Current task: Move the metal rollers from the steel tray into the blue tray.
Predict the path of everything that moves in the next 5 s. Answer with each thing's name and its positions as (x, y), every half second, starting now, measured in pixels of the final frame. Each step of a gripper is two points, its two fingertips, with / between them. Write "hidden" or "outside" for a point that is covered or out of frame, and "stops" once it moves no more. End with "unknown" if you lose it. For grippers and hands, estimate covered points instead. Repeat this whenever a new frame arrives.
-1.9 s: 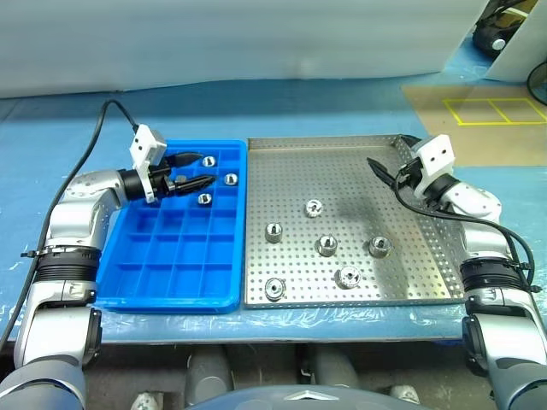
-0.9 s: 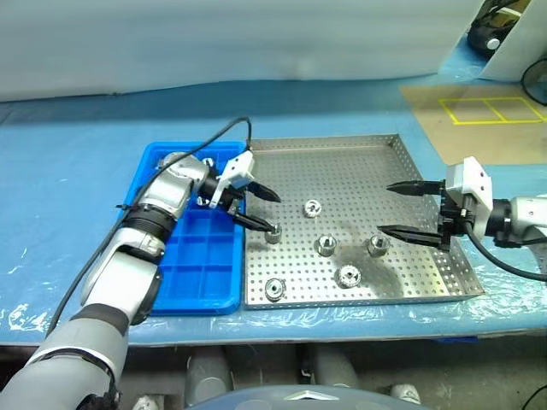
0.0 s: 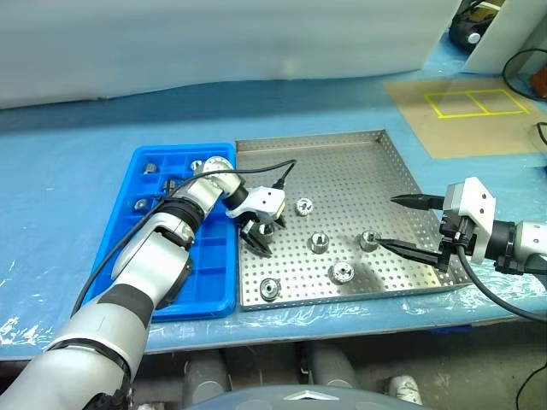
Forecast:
metal roller: (266, 232) (264, 230) (236, 224) (191, 215) (146, 207) (142, 221) (148, 227) (146, 233) (145, 239) hidden hidden
metal roller: (269, 289) (267, 288) (269, 289) (275, 290) (280, 291) (287, 289) (287, 287) (284, 287) (280, 286) (275, 286) (271, 286)
metal roller: (304, 207) (301, 206) (305, 207) (314, 209) (323, 211) (333, 213) (332, 212) (327, 210) (322, 208) (314, 207) (308, 206)
metal roller: (319, 243) (316, 241) (319, 243) (327, 246) (335, 249) (344, 251) (343, 250) (339, 248) (334, 247) (327, 244) (322, 242)
metal roller: (369, 241) (366, 238) (370, 241) (379, 246) (388, 252) (397, 259) (395, 257) (390, 254) (386, 250) (379, 245) (373, 242)
metal roller: (342, 272) (339, 271) (342, 273) (349, 278) (356, 283) (366, 286) (365, 284) (360, 282) (355, 279) (349, 275) (344, 272)
perforated steel tray: (332, 214) (328, 213) (332, 215) (341, 218) (350, 221) (362, 225) (362, 224) (356, 222) (350, 219) (342, 217) (336, 215)
left gripper: (285, 227)/(272, 255) (279, 228)/(269, 248) (249, 222)/(244, 238) (205, 209)/(204, 226) (161, 197)/(165, 215) (155, 211)/(161, 228) (166, 215)/(172, 231) (203, 207)/(206, 226) (240, 199)/(240, 221) (272, 210)/(266, 234) (276, 258)/(259, 282)
right gripper: (391, 199)/(374, 240) (393, 192)/(375, 233) (367, 182)/(353, 223) (321, 169)/(315, 211) (276, 156)/(278, 199) (257, 167)/(264, 210) (257, 173)/(265, 216) (285, 174)/(287, 217) (312, 176)/(308, 217) (340, 182)/(329, 221) (348, 192)/(333, 231)

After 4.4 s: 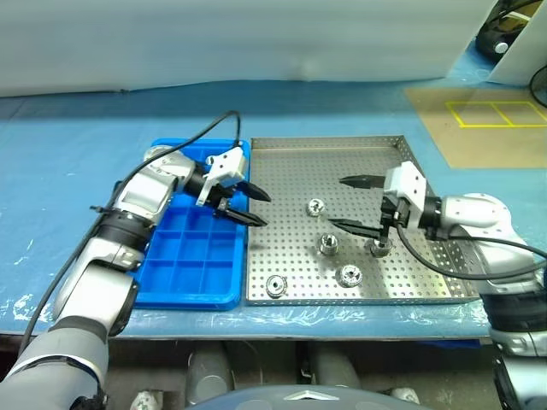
metal roller: (276, 286) (272, 286) (270, 286) (271, 282) (270, 269) (270, 263) (269, 267) (268, 271) (267, 272) (264, 268) (263, 261)
metal roller: (315, 208) (309, 206) (306, 206) (307, 204) (304, 197) (302, 193) (303, 195) stops
metal roller: (328, 244) (323, 243) (320, 242) (321, 240) (317, 230) (315, 225) (316, 227) stops
metal roller: (380, 246) (374, 242) (371, 240) (371, 239) (365, 229) (363, 224) (366, 228) (369, 231) stops
metal roller: (350, 276) (345, 273) (343, 270) (343, 268) (338, 256) (335, 251) (336, 255) (337, 259) stops
perforated steel tray: (344, 217) (337, 215) (334, 214) (335, 213) (331, 204) (329, 200) (330, 202) stops
left gripper: (271, 201)/(268, 225) (275, 249)/(261, 272) (279, 277)/(258, 301) (282, 275)/(262, 298) (284, 264)/(262, 285) (285, 258)/(262, 277) (282, 259)/(261, 279) (280, 260)/(260, 281) (278, 266)/(259, 281) (274, 268)/(260, 277) (274, 254)/(262, 263)
right gripper: (338, 180)/(328, 220) (346, 190)/(332, 229) (349, 199)/(333, 238) (347, 203)/(330, 242) (348, 208)/(331, 246) (349, 210)/(331, 248) (349, 211)/(330, 248) (348, 211)/(329, 248) (348, 209)/(329, 246) (347, 205)/(329, 243) (345, 204)/(327, 241)

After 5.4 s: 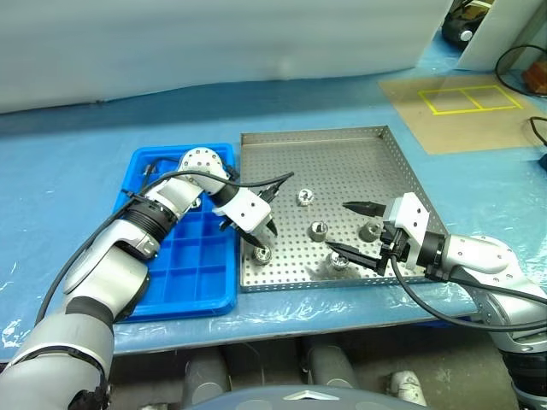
metal roller: hidden hidden hidden hidden hidden hidden hidden (130, 250) (150, 234) stops
metal roller: (262, 255) (258, 255) (253, 255) (247, 249) (241, 242) (256, 242) (259, 235) (231, 228) (179, 225) (175, 202) (186, 207)
metal roller: (305, 197) (305, 197) (303, 197) (290, 196) (284, 195) (289, 195) (296, 196) (301, 196) hidden hidden hidden
metal roller: (318, 231) (318, 231) (315, 230) (303, 228) (297, 227) (301, 228) (307, 229) (315, 231) (331, 235) stops
metal roller: (370, 231) (370, 231) (367, 230) (354, 226) (344, 225) (350, 227) (358, 230) (362, 233) hidden hidden hidden
metal roller: (338, 261) (339, 260) (336, 259) (324, 256) (317, 253) (321, 255) (327, 257) (335, 261) (350, 266) stops
perforated steel tray: (332, 205) (332, 205) (330, 205) (317, 203) (310, 202) (316, 202) (323, 204) (334, 206) (357, 211) stops
left gripper: (277, 236)/(264, 249) (277, 238)/(256, 255) (279, 239)/(250, 261) (267, 240)/(238, 258) (258, 237)/(237, 251) (268, 235)/(250, 250) (269, 228)/(254, 245) (240, 219)/(230, 239) (185, 214)/(185, 236) (180, 192)/(182, 211) (189, 198)/(193, 215)
right gripper: (342, 204)/(325, 242) (343, 205)/(326, 242) (344, 206)/(326, 242) (345, 205)/(327, 242) (345, 203)/(326, 240) (344, 200)/(325, 237) (326, 192)/(312, 231) (287, 185)/(285, 228) (236, 180)/(243, 225) (236, 184)/(243, 228) (244, 184)/(250, 229)

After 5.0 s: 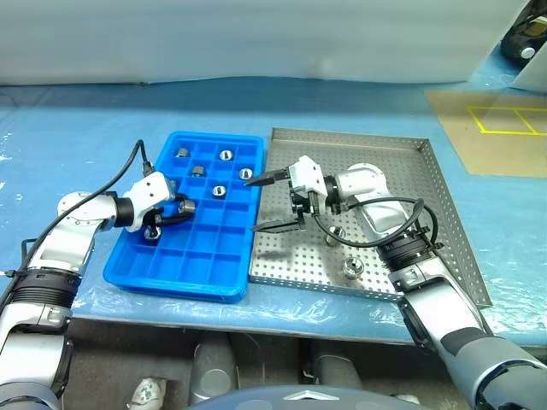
metal roller: (152, 233) (154, 232) (155, 231) hidden (125, 252) (123, 255) (120, 258) (120, 258) (127, 251) (146, 236) (148, 234)
metal roller: (186, 207) (185, 208) (185, 208) hidden hidden (152, 224) (150, 227) (150, 227) (157, 223) (177, 211) (178, 210)
metal roller: hidden hidden hidden (303, 195) (299, 194) (298, 195) (298, 199) (281, 190) (223, 155) (168, 229) (157, 264)
metal roller: (334, 236) (335, 236) (331, 234) (318, 230) (311, 228) (309, 228) (308, 228) (308, 229) (315, 232) (332, 236) (332, 236)
metal roller: hidden hidden hidden (363, 231) (361, 229) (359, 228) (358, 228) (359, 229) (367, 234) (382, 243) (383, 243)
metal roller: (353, 267) (354, 267) (350, 265) (337, 259) (330, 256) (329, 256) (327, 256) (328, 257) (334, 261) (350, 267) (350, 267)
perforated steel tray: (362, 212) (363, 212) (356, 210) (339, 206) (328, 203) (325, 202) (324, 202) (325, 203) (334, 206) (357, 211) (358, 212)
left gripper: (189, 198)/(193, 215) (189, 175)/(198, 201) (213, 163)/(222, 193) (273, 173)/(273, 201) (301, 181)/(299, 207) (303, 186)/(301, 207) (302, 192)/(299, 210) (285, 183)/(285, 201) (227, 147)/(229, 166) (173, 221)/(175, 241) (159, 252)/(160, 274)
right gripper: (244, 184)/(250, 229) (249, 181)/(254, 225) (269, 177)/(269, 220) (314, 173)/(303, 214) (338, 178)/(321, 217) (344, 186)/(325, 225) (347, 186)/(328, 224) (335, 175)/(318, 216) (286, 168)/(279, 210) (262, 175)/(262, 218) (262, 179)/(263, 221)

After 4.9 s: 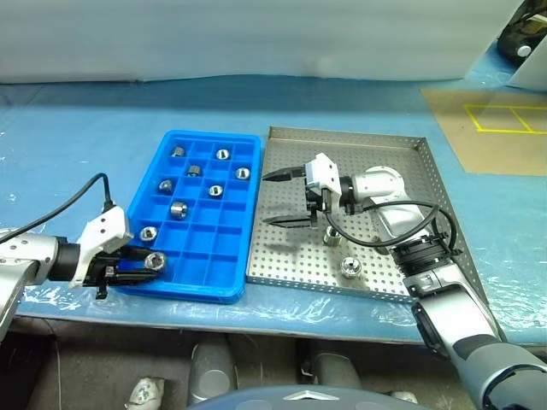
metal roller: (148, 234) (146, 235) (150, 231) hidden hidden hidden hidden (124, 249) (129, 245) (141, 237) (143, 236)
metal roller: (179, 210) (177, 210) (179, 208) (172, 213) (162, 218) (156, 221) (155, 221) (155, 221) (160, 218) (172, 213) (174, 212)
metal roller: (155, 262) (165, 269) (169, 261) (162, 268) (154, 274) (149, 278) (149, 278) (149, 278) (153, 275) (162, 268) (164, 266)
metal roller: (332, 236) (331, 235) (332, 234) (324, 231) (315, 229) (309, 225) (303, 216) (297, 206) (266, 196) (227, 196) (229, 214)
metal roller: (383, 243) (381, 243) (382, 243) hidden hidden hidden hidden (362, 229) (363, 231) hidden hidden
metal roller: (350, 267) (349, 266) (349, 265) (341, 261) (334, 258) (331, 257) (336, 259) (341, 261) (347, 266) (352, 274) (350, 273)
perforated steel tray: (358, 212) (356, 211) (357, 210) (346, 207) (335, 204) (328, 202) (329, 202) (329, 202) (335, 204) (351, 209) (352, 209)
left gripper: (160, 254)/(160, 274) (154, 243)/(162, 275) (149, 163)/(161, 195) (195, 158)/(203, 189) (239, 187)/(239, 219) (264, 204)/(260, 236) (256, 198)/(254, 230) (248, 193)/(247, 224) (212, 172)/(214, 203) (176, 175)/(188, 205) (176, 174)/(189, 204)
right gripper: (262, 179)/(262, 221) (265, 179)/(264, 220) (271, 175)/(268, 216) (290, 181)/(287, 219) (304, 194)/(302, 231) (309, 203)/(308, 237) (301, 200)/(299, 228) (292, 197)/(289, 218) (257, 188)/(257, 209) (219, 188)/(220, 208) (219, 190)/(219, 221)

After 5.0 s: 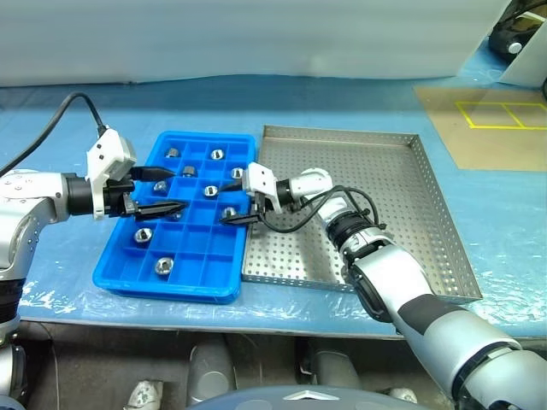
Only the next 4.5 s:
metal roller: (143, 236) (146, 234) hidden hidden hidden (120, 255) (138, 242) (146, 235) (149, 233) (152, 231)
metal roller: (174, 212) (176, 210) (158, 221) hidden (155, 223) (150, 225) (169, 216) (177, 210) (179, 208) (182, 207)
metal roller: (164, 266) (164, 268) (149, 279) (145, 284) (147, 284) (143, 287) (158, 276) (165, 269) (168, 267) (170, 265)
metal roller: (229, 214) (229, 217) (214, 222) (208, 220) (213, 220) (208, 220) (225, 219) hidden hidden hidden
metal roller: hidden (381, 241) (362, 231) (359, 228) (362, 224) (332, 204) (229, 207) (196, 233) stops
metal roller: (350, 273) (358, 270) (343, 261) (340, 258) (340, 258) (338, 259) (351, 272) hidden hidden hidden
perforated steel tray: (352, 209) (355, 209) (331, 203) (326, 202) (326, 202) (323, 202) (350, 210) (357, 211) (360, 213) (362, 214)
left gripper: (176, 174)/(189, 204) (223, 175)/(229, 208) (282, 188)/(281, 220) (280, 190)/(279, 223) (276, 191)/(275, 224) (245, 184)/(246, 215) (179, 181)/(191, 212) (159, 204)/(172, 236) (145, 228)/(158, 264) (158, 242)/(168, 282)
right gripper: (219, 190)/(219, 221) (275, 164)/(273, 198) (368, 196)/(354, 225) (366, 214)/(350, 239) (356, 214)/(346, 231) (326, 196)/(320, 213) (217, 198)/(220, 222) (185, 224)/(187, 250) stops

